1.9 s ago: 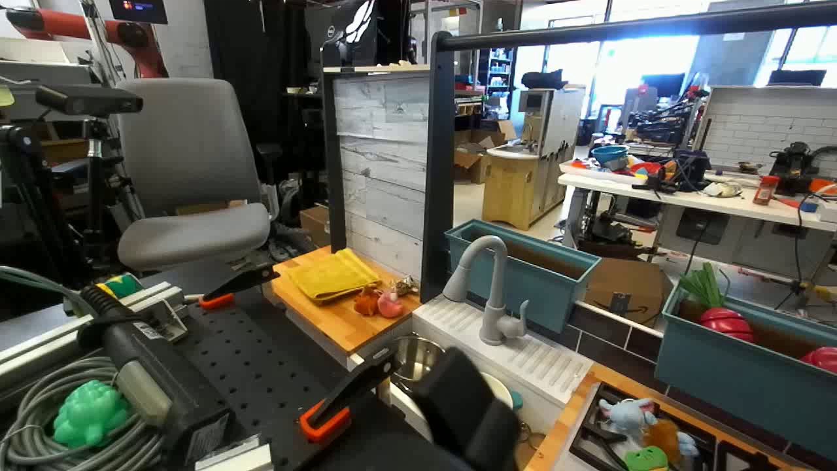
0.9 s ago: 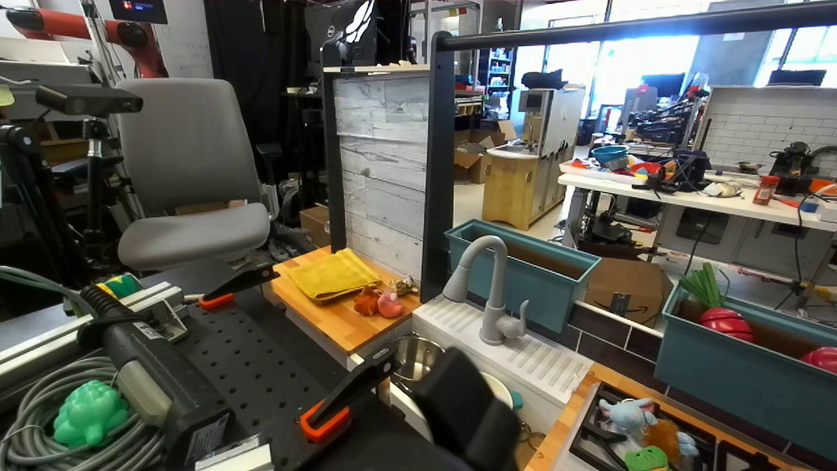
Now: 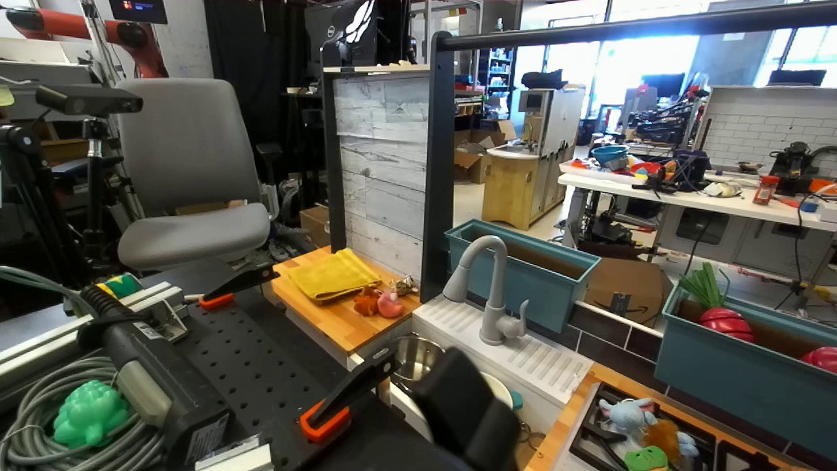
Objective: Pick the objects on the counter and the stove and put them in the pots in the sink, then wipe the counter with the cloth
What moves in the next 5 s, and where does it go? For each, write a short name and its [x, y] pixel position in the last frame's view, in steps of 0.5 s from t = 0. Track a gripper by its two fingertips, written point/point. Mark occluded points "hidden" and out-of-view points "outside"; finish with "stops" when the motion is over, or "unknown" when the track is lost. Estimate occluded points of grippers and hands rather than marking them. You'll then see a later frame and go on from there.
gripper: [298, 5]/[277, 33] [309, 17]/[289, 39] [317, 16]/[297, 33] [320, 13]/[299, 29] [321, 13]/[299, 29] [343, 73]/[317, 76] [351, 136]/[323, 129] [397, 149]/[370, 142] [462, 223]/[431, 215] [458, 226]/[428, 218] [432, 251]/[403, 243]

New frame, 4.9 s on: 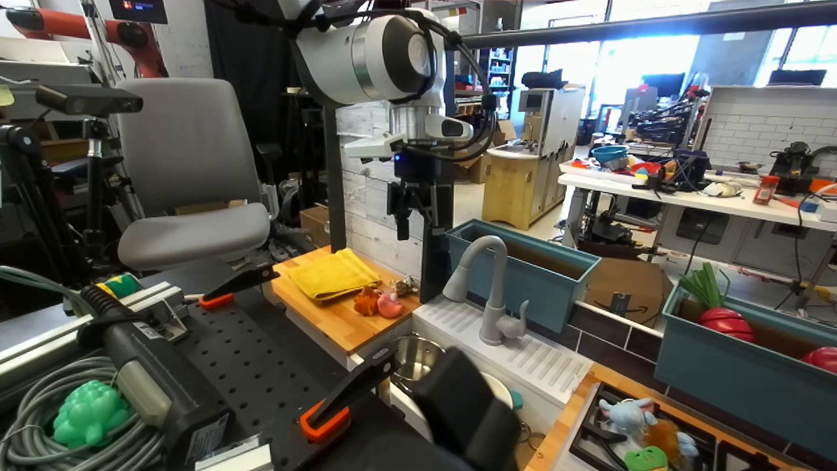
pink plush toy: [390, 305] [390, 305] [389, 305] [388, 305] [388, 305] [388, 305] [388, 305] [388, 305] [387, 303] [383, 297] [377, 292]
gripper: [433, 249]/[404, 241] [435, 250]/[407, 242] [435, 250]/[407, 242] [435, 250]/[407, 242] [434, 250]/[406, 240] [414, 274]/[389, 259] [408, 289]/[383, 273] [405, 300]/[382, 282] [402, 302]/[387, 290] [403, 313]/[391, 302] [401, 301]/[377, 284]

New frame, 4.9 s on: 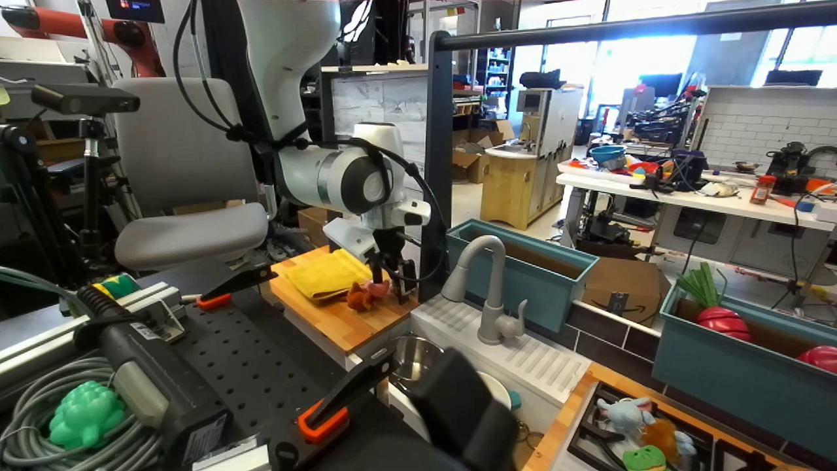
pink plush toy: [378, 292] [371, 290] [373, 288] [366, 288] [358, 289] [407, 302] [446, 315] [432, 300] [413, 361] [413, 365] [413, 368]
orange-brown plush toy: [358, 297] [353, 294] [353, 294] [345, 299] [337, 304] stops
gripper: [403, 302]/[379, 285] [395, 300]/[374, 284] [388, 293]/[380, 288] [385, 288]/[385, 288] [368, 293]/[367, 292] [418, 305]/[418, 305] [457, 317]/[457, 317] [444, 301]/[444, 301] [442, 311]/[437, 307] [410, 294]/[392, 284] [406, 286]/[385, 273]

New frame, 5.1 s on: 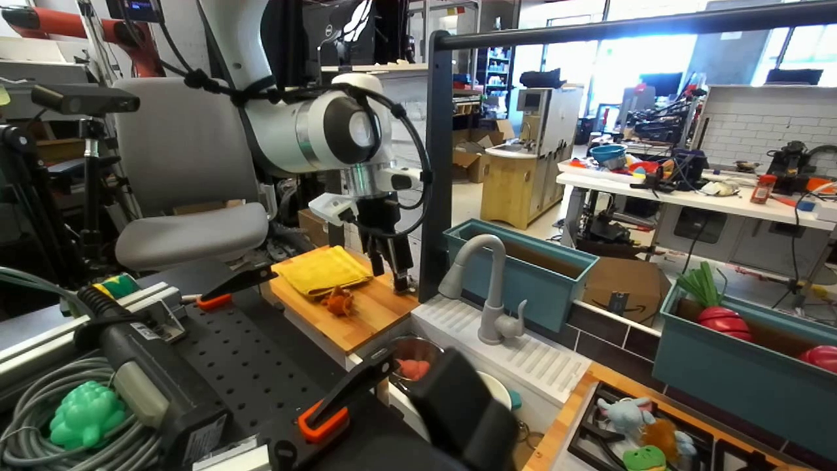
orange-brown plush toy: [339, 302] [337, 302] [319, 294] [310, 292] [306, 287] [346, 279] [422, 291] [416, 335] [412, 366] stops
gripper: [401, 289]/[380, 276] [375, 305]/[354, 293] [339, 300]/[320, 285] [329, 300]/[322, 291] [323, 296]/[322, 295] [370, 280]/[369, 279] [449, 288]/[447, 286] [441, 286]/[428, 272] [405, 263]/[383, 247] [402, 262]/[380, 245] [411, 262]/[391, 244]

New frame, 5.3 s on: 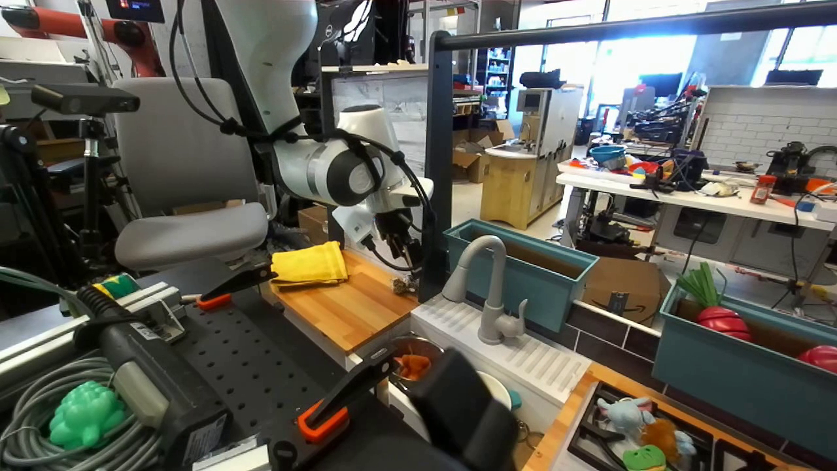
small grey-brown plush toy: [403, 287] [403, 287] [402, 287] [404, 310] [407, 330] hidden hidden hidden hidden hidden hidden
gripper: [417, 277]/[398, 258] [412, 297]/[399, 280] [407, 296]/[403, 290] [378, 312]/[376, 309] [417, 343]/[415, 339] [451, 359]/[449, 354] [453, 367]/[448, 347] [434, 375]/[426, 341] [447, 389]/[428, 353] [463, 361]/[444, 317] [497, 348]/[472, 305]

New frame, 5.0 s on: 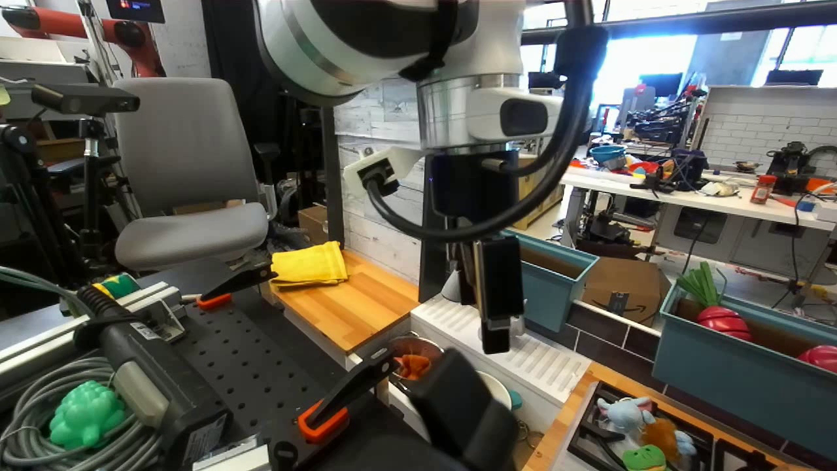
gripper: [497, 348]/[472, 305] [595, 327]/[571, 271] [641, 347]/[626, 283] [736, 344]/[661, 287] outside/[737, 301] [834, 378]/[727, 324] [723, 424]/[667, 359] [713, 416]/[658, 355] [699, 403]/[650, 349] [664, 436]/[626, 384] [658, 444]/[639, 417]

